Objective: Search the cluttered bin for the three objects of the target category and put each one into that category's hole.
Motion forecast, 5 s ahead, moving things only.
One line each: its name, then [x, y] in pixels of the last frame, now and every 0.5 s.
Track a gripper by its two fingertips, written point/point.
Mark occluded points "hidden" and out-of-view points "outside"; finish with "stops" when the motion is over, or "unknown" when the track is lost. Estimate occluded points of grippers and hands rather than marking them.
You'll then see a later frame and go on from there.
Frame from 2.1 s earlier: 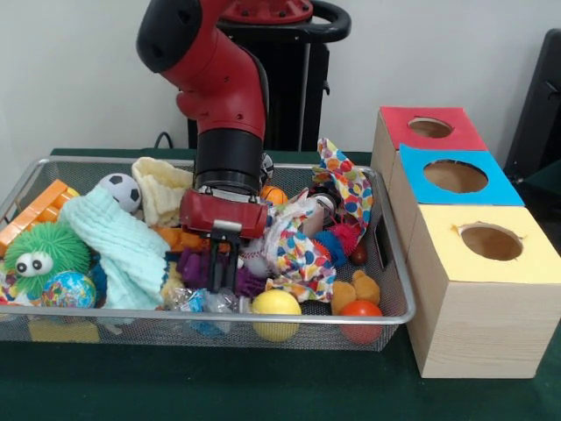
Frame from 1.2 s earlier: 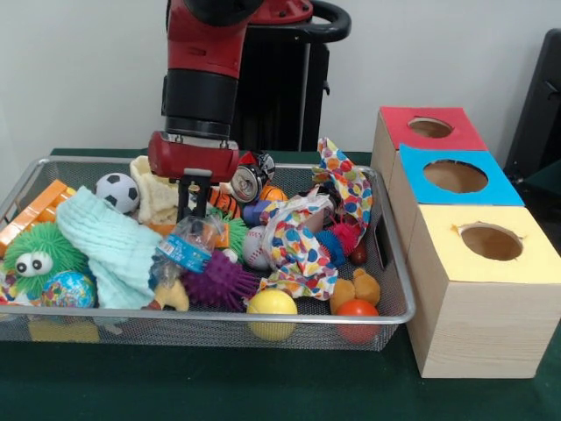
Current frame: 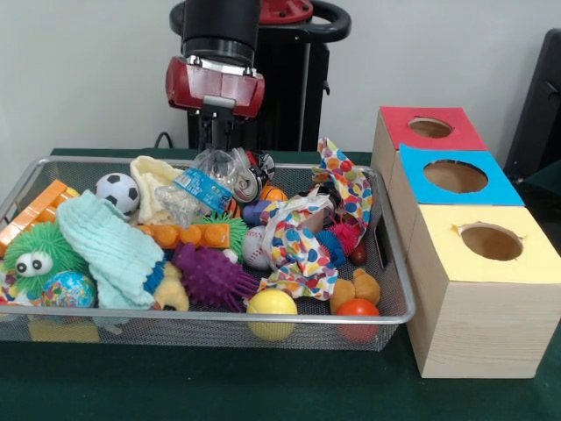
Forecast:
clear plastic bottle with blue label: [202, 189] [202, 167] [221, 159] [246, 159] [254, 158] [273, 144] [310, 121] [346, 97] [361, 101] [372, 117] [384, 119]
gripper: [208, 170]/[207, 170] [203, 149]/[203, 149] [233, 141]/[232, 141] [249, 143]/[249, 143] [259, 143]/[259, 143] [283, 125]/[283, 125] [321, 96]/[321, 96] [354, 78]/[354, 78] [360, 83]/[360, 83] [373, 99]/[373, 99] [386, 101]/[386, 101]

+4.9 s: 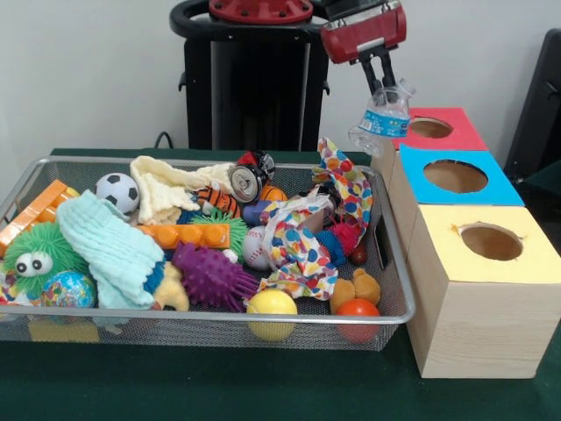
clear plastic bottle with blue label: [383, 120] [389, 115] [394, 108] [390, 104] [385, 96] [382, 77] [385, 52] [407, 33] [422, 21] [424, 29] [427, 52]
gripper: [382, 102]/[382, 102] [389, 97]/[389, 97] [394, 89]/[394, 89] [391, 84]/[391, 84] [387, 77]/[387, 77] [384, 59]/[384, 59] [387, 31]/[387, 31] [410, 14]/[410, 14] [430, 1]/[430, 1] [425, 7]/[425, 7] [430, 36]/[430, 36]

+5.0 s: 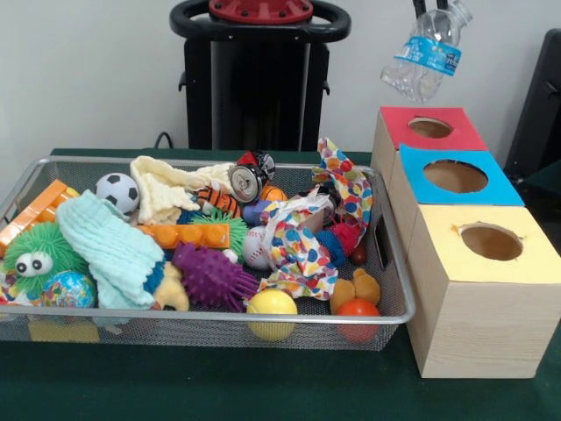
clear plastic bottle with blue label: [427, 54] [428, 85] [421, 106] [435, 132] [454, 147] [452, 151] [450, 153] [450, 153] [453, 148] [466, 134] [472, 128]
gripper: [433, 42]/[433, 42] [431, 69]/[431, 69] [427, 94]/[427, 94] [443, 118]/[443, 118] [465, 127]/[465, 127] [454, 134]/[454, 134] [452, 140]/[452, 140] [452, 140]/[452, 140] [456, 134]/[456, 134] [470, 116]/[470, 116] [475, 112]/[475, 112]

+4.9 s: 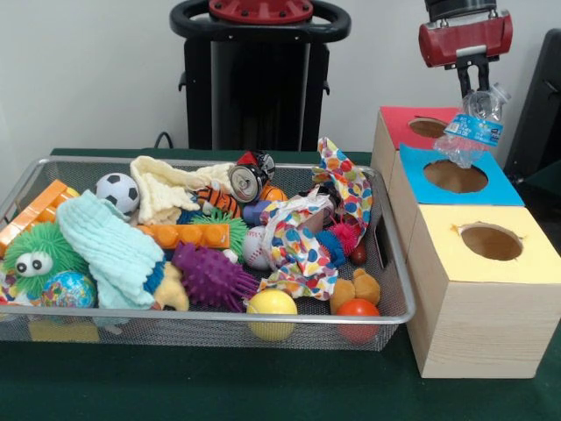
clear plastic bottle with blue label: [472, 128] [472, 129] [472, 130] [472, 133] [472, 160] hidden hidden hidden hidden hidden hidden
gripper: [475, 112]/[475, 112] [475, 113]/[475, 113] [474, 113]/[474, 113] [474, 113]/[474, 113] [491, 110]/[457, 116] [490, 110]/[457, 116] [488, 110]/[455, 116] [432, 93]/[398, 92] [358, 54]/[321, 47] [279, 43]/[240, 35] [207, 39]/[170, 30]

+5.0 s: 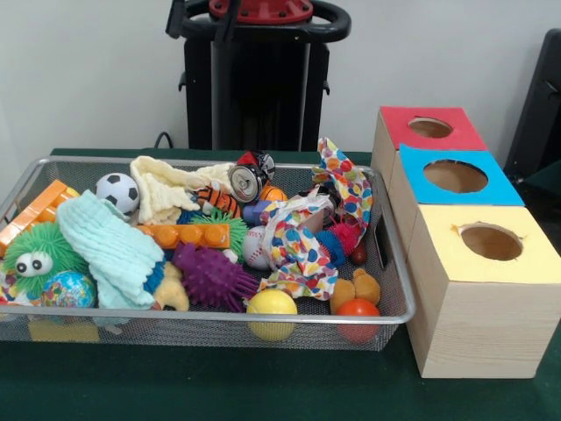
gripper: [210, 38]/[173, 29] [202, 49]/[166, 39] [169, 75]/[134, 65] [163, 88]/[129, 78] [160, 116]/[126, 105] [157, 136]/[124, 125] [135, 150]/[101, 137] [121, 187]/[88, 175] [123, 212]/[89, 201] [141, 225]/[107, 215] [163, 238]/[128, 228]

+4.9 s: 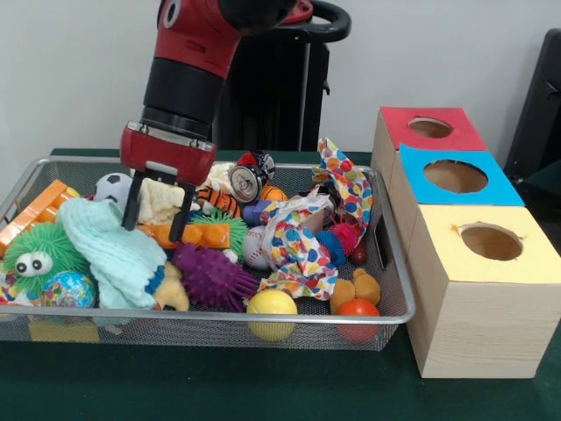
mint green cloth: [112, 251] [112, 249] [112, 250] [112, 250] [112, 250] [112, 250] [112, 251] [113, 252] [113, 250] [122, 243] [152, 229]
gripper: [163, 238]/[128, 229] [152, 228]/[116, 217] [128, 214]/[93, 200] [130, 224]/[94, 210] [130, 231]/[94, 219] [125, 238]/[90, 225] [119, 261]/[84, 250] [109, 262]/[109, 262] [110, 262]/[110, 262] [125, 234]/[125, 234] [182, 187]/[182, 187]

